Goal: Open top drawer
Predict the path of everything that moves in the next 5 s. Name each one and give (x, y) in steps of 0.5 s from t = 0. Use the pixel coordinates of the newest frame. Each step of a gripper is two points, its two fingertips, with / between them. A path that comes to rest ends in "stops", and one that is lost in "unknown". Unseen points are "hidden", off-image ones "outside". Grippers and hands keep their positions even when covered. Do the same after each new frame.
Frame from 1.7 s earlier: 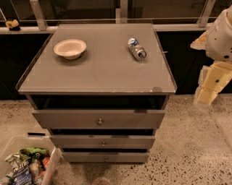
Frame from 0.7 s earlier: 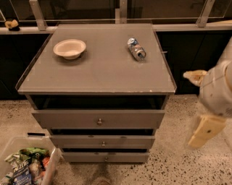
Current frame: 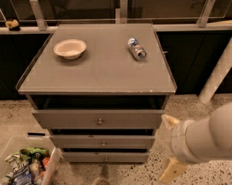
robot gripper: (162, 116)/(162, 181) (160, 123)/(158, 183) (157, 130)/(154, 184) (154, 129)/(149, 179) (148, 110)/(141, 159) (147, 109)/(141, 158) (150, 107)/(145, 155) (152, 106)/(150, 152) (147, 102)/(145, 148) (141, 100)/(140, 145) (139, 102)/(138, 146)

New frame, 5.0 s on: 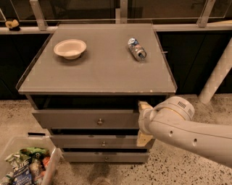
robot gripper: (139, 102)/(138, 146) (135, 102)/(136, 145) (131, 103)/(133, 145) (131, 104)/(133, 140) (131, 106)/(132, 134) (131, 107)/(132, 129) (131, 107)/(132, 129) (131, 108)/(132, 129) stops

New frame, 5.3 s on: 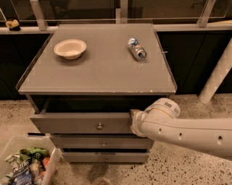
gray top drawer: (99, 114) (99, 115) (98, 116) (98, 116) (98, 117) (98, 118) (98, 119) (98, 119) (98, 120) stops
robot gripper: (131, 110)/(133, 130) (131, 111)/(133, 130) (132, 112)/(133, 130) (132, 113)/(133, 131) (132, 114)/(133, 132) (132, 116)/(133, 133) (133, 117)/(134, 134) (133, 118)/(134, 135) (134, 120)/(136, 137) (135, 121)/(136, 137) (135, 122)/(136, 138)

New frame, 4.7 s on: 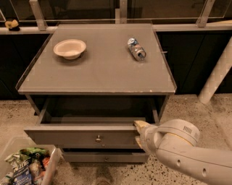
gray top drawer: (98, 121) (98, 122) (98, 122) (97, 123) (97, 124) (97, 126) (97, 126) (97, 127) stops
robot gripper: (135, 121)/(136, 138) (135, 122)/(136, 138) (136, 124)/(137, 139) (137, 127)/(138, 141) (137, 130)/(139, 142) (138, 133)/(140, 145) (139, 134)/(140, 146) (139, 135)/(141, 147) (140, 136)/(141, 148) (140, 137)/(142, 149) (141, 139)/(142, 150)

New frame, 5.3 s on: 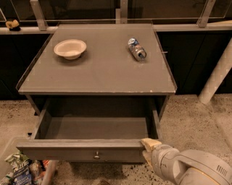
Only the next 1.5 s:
robot gripper: (141, 140)/(143, 152) (142, 141)/(144, 153) (149, 161)/(152, 171) outside

